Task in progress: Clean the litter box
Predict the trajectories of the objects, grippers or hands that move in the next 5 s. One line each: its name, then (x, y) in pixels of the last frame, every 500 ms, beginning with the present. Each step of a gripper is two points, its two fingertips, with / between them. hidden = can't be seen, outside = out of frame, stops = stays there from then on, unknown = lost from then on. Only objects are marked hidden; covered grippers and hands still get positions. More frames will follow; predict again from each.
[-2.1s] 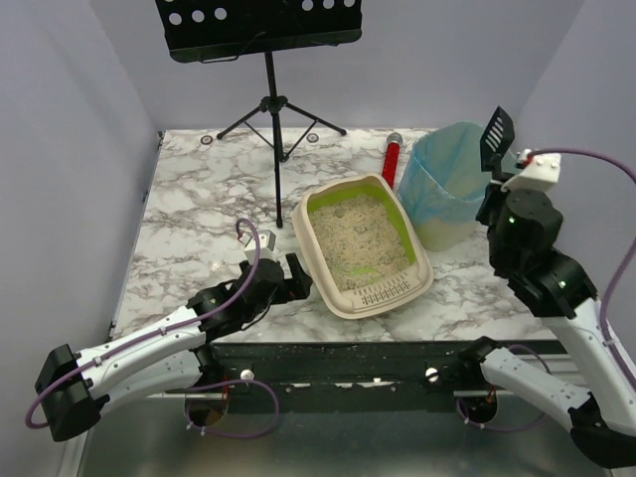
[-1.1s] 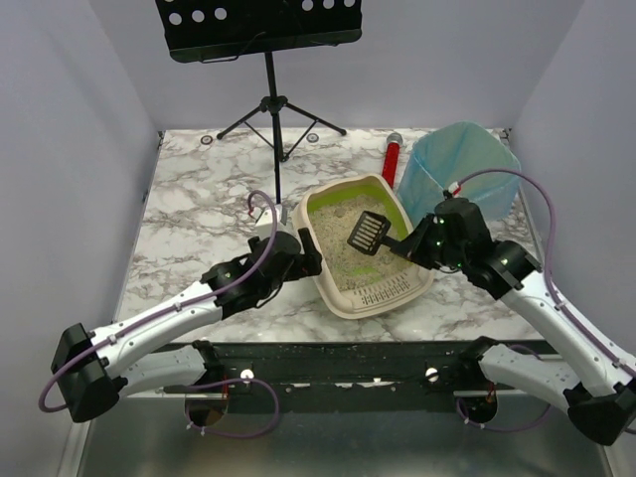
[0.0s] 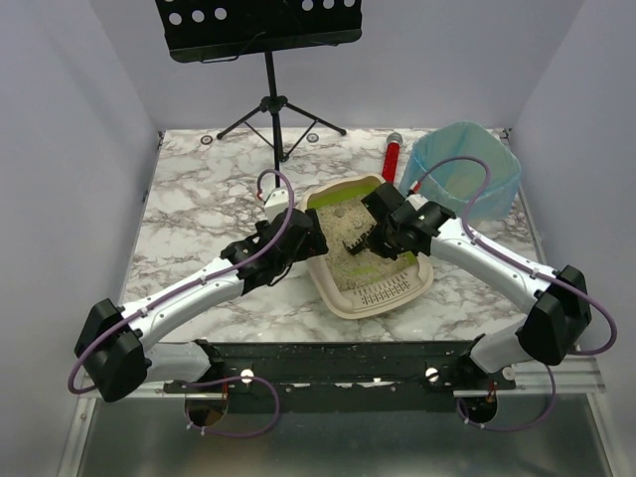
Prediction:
black slotted litter scoop: (363, 242) (352, 231) (355, 229) (357, 230) (362, 230) (366, 227) (369, 225) (372, 224) (373, 215) (370, 234) (374, 236)
pale litter clump: (340, 212) (340, 212) (345, 213) (347, 215) (350, 217) (352, 213) (354, 210) (357, 209) (358, 200) (359, 224) (364, 227)
robot's left gripper: (291, 245)/(323, 238) (296, 244)/(327, 237) (297, 244)/(327, 237) (294, 244)/(323, 237) (295, 242)/(325, 235) (289, 245)/(320, 239) (285, 250)/(314, 245) (286, 254)/(315, 251) stops
robot's right gripper: (370, 247)/(373, 249) (360, 238)/(363, 240) (361, 241)/(363, 243) (365, 247)/(367, 248) (374, 252)/(375, 253) (378, 247)/(379, 249) (385, 255)/(386, 256) (388, 254)/(388, 255) (391, 248)/(389, 250) (388, 261)/(387, 264) (390, 264)/(389, 266)

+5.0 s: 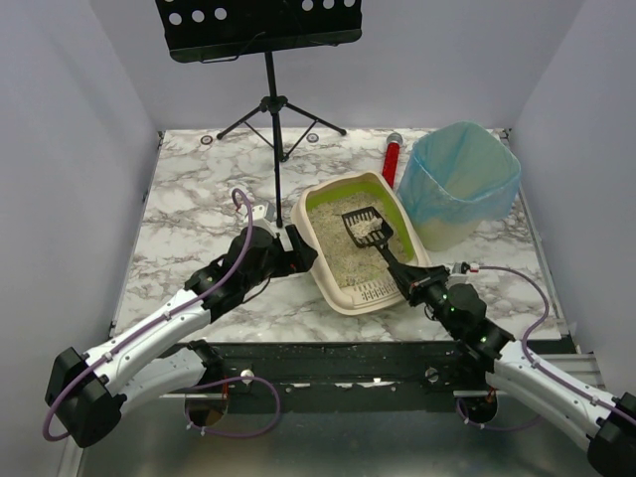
black slotted litter scoop: (375, 236) (378, 219) (375, 226) (371, 242) (375, 222) (389, 194) (420, 175) (475, 156) (480, 151) (475, 146) (480, 160)
pale litter clump: (365, 228) (369, 207) (367, 216) (356, 235) (357, 213) (368, 188) (398, 168) (460, 151) (485, 156) hidden hidden
robot's right gripper: (390, 264)/(390, 266) (393, 256)/(393, 257) (391, 259)/(391, 261) (386, 269)/(386, 271) (393, 255)/(394, 256) (402, 223)/(403, 225) (428, 209)/(429, 211) (473, 193)/(475, 196) (466, 188)/(470, 189) (457, 191)/(461, 191) (487, 187)/(491, 188)

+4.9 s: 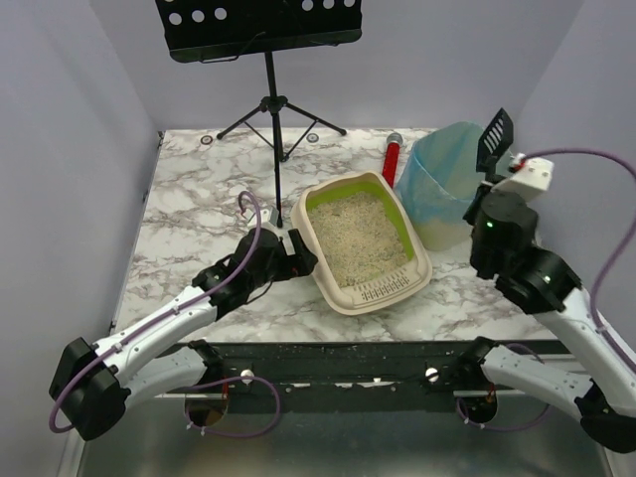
black slotted litter scoop: (494, 150) (422, 199) (370, 241) (366, 238) (360, 229) (354, 220) (357, 214) (369, 222) (367, 225) (362, 232) (364, 236)
beige and green litter box: (361, 243) (361, 243) (361, 243) (360, 242) (360, 241) (360, 240) (360, 240) (358, 240) (354, 249) (350, 261) (349, 268)
pale litter clump: hidden hidden hidden hidden hidden (340, 206) (342, 203) (349, 212) (347, 218) (342, 227) (343, 232)
robot's left gripper: (287, 262)/(316, 258) (289, 250)/(318, 246) (293, 229)/(325, 222) (298, 235)/(322, 231) (303, 240)/(319, 237) (305, 241)/(319, 238) (305, 242)/(320, 239) (303, 243)/(317, 241) (300, 245)/(311, 244) (300, 247)/(309, 249) (293, 251)/(312, 255)
robot's right gripper: (484, 186)/(489, 188) (404, 218)/(406, 219) (382, 255)/(385, 257) (373, 251)/(375, 253) (362, 242)/(363, 244) (360, 241)/(361, 243) (366, 239)/(367, 241) (379, 246)/(380, 248) (382, 252)/(383, 253) (378, 263)/(379, 264) (385, 265)/(386, 266)

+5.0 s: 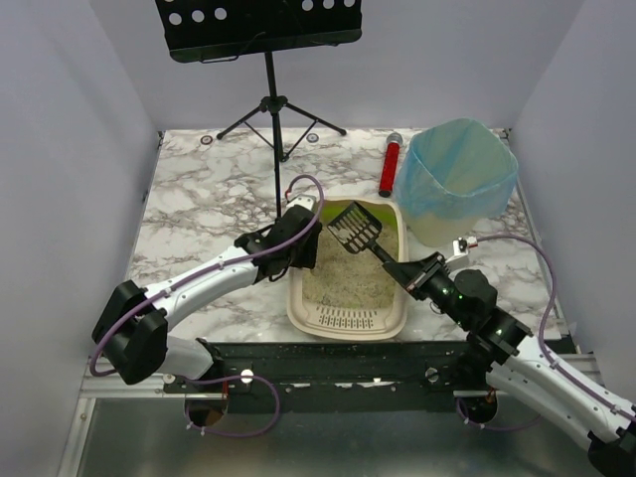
black slotted litter scoop: (364, 236) (373, 238) (375, 240) (371, 249) (386, 241) (396, 234) (434, 181) (474, 157) (455, 150) (461, 166) (423, 173)
pale litter clump: (343, 233) (352, 234) (353, 236) (347, 247) (360, 237) (370, 231) (408, 173) (458, 151) (449, 152) hidden hidden
robot's left gripper: (293, 251)/(312, 255) (287, 260)/(317, 263) (286, 264)/(318, 268) (282, 261)/(314, 264) (283, 258)/(315, 260) (294, 264)/(320, 266) stops
robot's right gripper: (385, 265)/(387, 266) (396, 269)/(398, 271) (394, 271)/(395, 272) (392, 277)/(393, 278) (413, 266)/(414, 267) (415, 266)/(417, 268) (440, 221)/(441, 224) (469, 187)/(471, 190) (454, 182)/(458, 183) (457, 194)/(461, 193) (469, 181)/(473, 181)

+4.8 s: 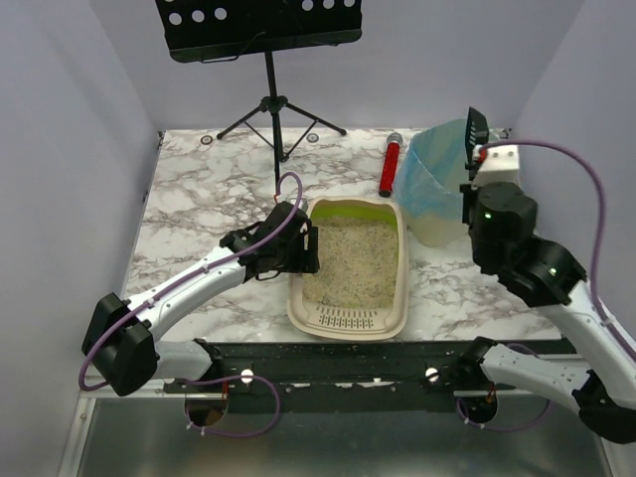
black slotted litter scoop: (476, 144) (362, 205) (340, 247) (329, 237) (378, 226) (364, 233) (368, 232) (376, 234) (357, 229) (368, 221) (370, 221)
robot's left gripper: (292, 264)/(318, 265) (296, 264)/(314, 265) (296, 264)/(313, 265) (296, 265)/(312, 265) (296, 264)/(312, 264) (295, 263)/(311, 264) (294, 261)/(310, 262) (290, 264)/(307, 264) (291, 263)/(307, 262) (294, 259)/(305, 258) (300, 239)/(304, 240)
robot's right gripper: (478, 184)/(483, 184) (385, 214)/(388, 214) (365, 261)/(368, 261) (340, 235)/(343, 235) (388, 232)/(392, 233) (375, 232)/(378, 232) (366, 227)/(370, 227) (377, 232)/(380, 232) (360, 228)/(363, 227) (369, 226)/(373, 226) (393, 234)/(397, 233)

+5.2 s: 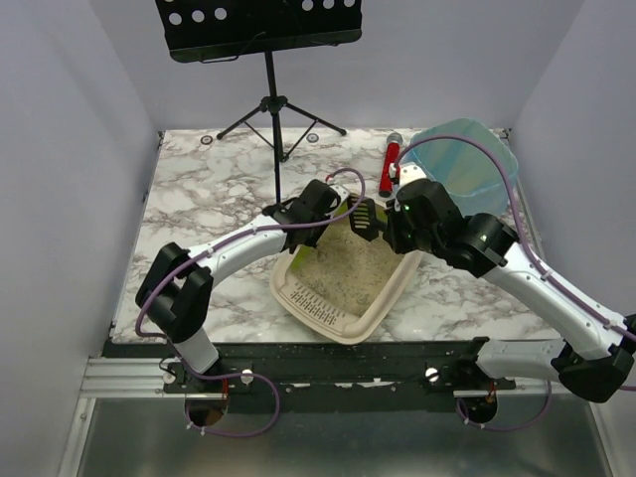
black slotted litter scoop: (370, 222) (357, 248) (335, 284) (339, 266) (349, 246) (329, 266) (325, 267) (351, 242) (329, 284) (358, 258) (367, 236)
robot's left gripper: (308, 232)/(311, 234) (314, 214)/(333, 232) (258, 246)/(292, 245) (271, 284)/(301, 280) (270, 284)/(301, 281) (270, 282)/(301, 280) (272, 283)/(302, 281) (273, 285)/(302, 283) (271, 284)/(301, 282) (270, 267)/(302, 267) (282, 224)/(315, 231)
robot's right gripper: (387, 234)/(390, 233) (388, 255)/(391, 253) (362, 282)/(364, 280) (345, 278)/(348, 277) (373, 239)/(376, 238) (345, 263)/(347, 262) (339, 259)/(342, 258) (367, 236)/(370, 236) (345, 277)/(348, 276) (374, 255)/(377, 253) (380, 238)/(383, 237)

